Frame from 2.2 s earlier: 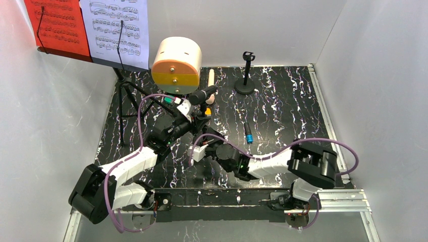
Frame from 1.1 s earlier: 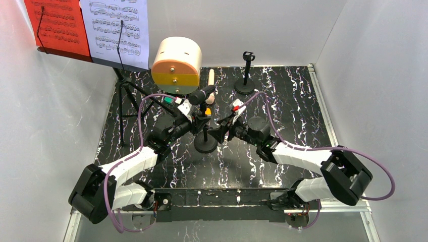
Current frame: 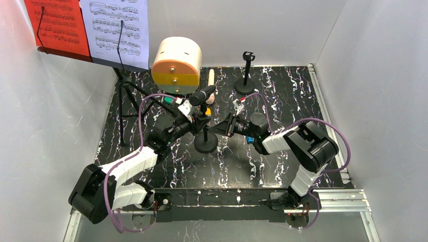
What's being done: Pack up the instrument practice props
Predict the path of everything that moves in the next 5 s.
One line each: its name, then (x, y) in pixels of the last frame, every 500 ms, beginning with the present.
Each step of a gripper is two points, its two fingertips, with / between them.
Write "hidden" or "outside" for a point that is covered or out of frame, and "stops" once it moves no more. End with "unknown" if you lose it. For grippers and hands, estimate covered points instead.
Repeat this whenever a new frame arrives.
right gripper: (213, 125)/(210, 129) (205, 128)/(210, 128) (199, 131)/(210, 127) (214, 128)/(211, 136) (217, 126)/(211, 133) (214, 125)/(210, 130) (212, 125)/(208, 129) (209, 125)/(207, 131) (203, 129)/(204, 137) (206, 128)/(205, 136) (211, 112)/(207, 123)

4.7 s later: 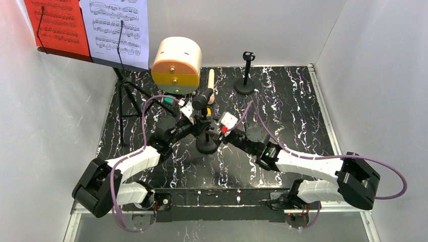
black microphone: (203, 99) (205, 101) (205, 103) (206, 108) (211, 113) stops
black round-base microphone stand: (206, 133) (207, 133) (207, 134) (206, 136) (212, 137) (215, 136) stops
left gripper: (209, 121)/(210, 125) (212, 121)/(213, 126) (211, 124)/(210, 131) (209, 130)/(204, 142) (202, 126)/(200, 143) (205, 127)/(197, 145) (208, 124)/(201, 142) (214, 123)/(210, 139) stops
right gripper: (209, 125)/(207, 134) (211, 107)/(206, 118) (208, 111)/(204, 118) (209, 116)/(205, 123) (214, 122)/(210, 128) stops

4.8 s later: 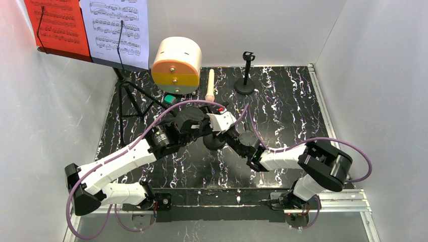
black microphone: (214, 112) (212, 111) (211, 109) (215, 106) (216, 106) (217, 106) (218, 105) stops
black round-base microphone stand: (214, 134) (213, 132) (213, 130) (215, 128) (216, 127) (216, 127) (217, 126) (217, 126) (217, 125) (218, 124) (220, 122)
left gripper: (215, 121)/(214, 135) (210, 121)/(206, 137) (206, 121)/(199, 140) (207, 127)/(195, 147) (212, 118)/(209, 137) (216, 109)/(216, 126) (217, 106)/(210, 122) (215, 105)/(206, 122) (212, 106)/(203, 124) (207, 115)/(199, 133) (200, 111)/(198, 138)
right gripper: (216, 124)/(213, 129) (215, 123)/(212, 129) (215, 122)/(211, 127) (217, 117)/(214, 123) (218, 116)/(215, 122) (218, 116)/(215, 121) (218, 115)/(215, 120) (218, 114)/(215, 120) (217, 114)/(214, 119) (219, 112)/(216, 117) (221, 110)/(218, 116)

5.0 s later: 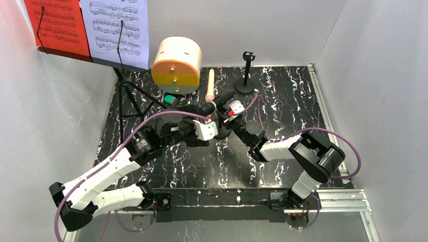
black microphone: (218, 102) (218, 102) (216, 102) (211, 105) (197, 106) (202, 104) (211, 103) (218, 99) (218, 90) stops
black round-base microphone stand: (220, 122) (220, 122) (220, 122) (219, 122) (225, 116) (231, 109) (237, 102) (241, 96) stops
left gripper: (200, 111)/(198, 139) (202, 107)/(208, 121) (201, 105)/(212, 111) (193, 110)/(205, 116) (178, 113)/(187, 119) (188, 112)/(196, 117) (204, 110)/(211, 115) (217, 106)/(224, 109) (216, 96)/(225, 98) (214, 91)/(224, 93) (212, 96)/(222, 99)
right gripper: (221, 110)/(218, 116) (221, 110)/(218, 116) (221, 111)/(217, 116) (219, 112)/(216, 117) (228, 105)/(224, 110) (234, 99)/(230, 103) (240, 92)/(237, 98) (245, 90)/(242, 97) (253, 99)/(248, 108) (258, 102)/(253, 111) (257, 107)/(252, 118)

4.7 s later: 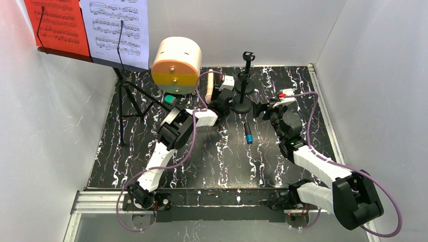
black marker with blue cap: (248, 132) (248, 132) (248, 132) (248, 132) hidden (233, 123) (230, 121) (214, 116) (211, 116) (212, 113) (213, 111)
small yellow block: hidden hidden hidden (207, 113) (207, 113) (207, 113) (206, 113) (202, 112) (201, 112) hidden (195, 107)
left gripper: (214, 90)/(224, 93) (210, 100)/(220, 103) (206, 111)/(216, 113) (202, 115)/(210, 122) (198, 109)/(202, 127) (199, 109)/(203, 129) (202, 110)/(205, 130) (200, 109)/(204, 128) (205, 110)/(213, 126) (205, 99)/(213, 115) (191, 90)/(199, 108)
right gripper: (259, 103)/(253, 112) (256, 110)/(250, 122) (253, 116)/(247, 131) (243, 117)/(237, 134) (221, 110)/(214, 125) (224, 109)/(216, 123) (236, 114)/(229, 129) (222, 106)/(214, 119) (234, 119)/(227, 129) (231, 124)/(235, 135) (229, 127)/(238, 139)

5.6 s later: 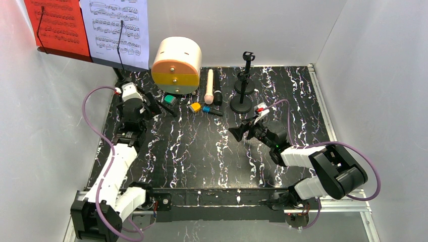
tripod music stand with sheet music: (99, 49) (99, 49) (99, 49) (112, 51) (115, 50) (129, 51) (150, 54) (164, 54) (168, 54) stops
left gripper: (147, 93)/(159, 112) (127, 90)/(139, 111) (127, 92)/(135, 109) (131, 98)/(134, 109) (136, 100)/(139, 111) (145, 103)/(146, 112) (158, 107)/(157, 116) (168, 108)/(168, 117) (170, 104)/(171, 118) (165, 91)/(165, 114) (171, 82)/(158, 104)
right gripper: (229, 129)/(239, 141) (227, 129)/(237, 142) (226, 130)/(237, 142) (225, 130)/(237, 143) (225, 130)/(237, 143) (225, 130)/(237, 143) (227, 128)/(238, 141) (232, 121)/(241, 134) (238, 108)/(249, 124) (235, 82)/(250, 100) (229, 68)/(247, 87)

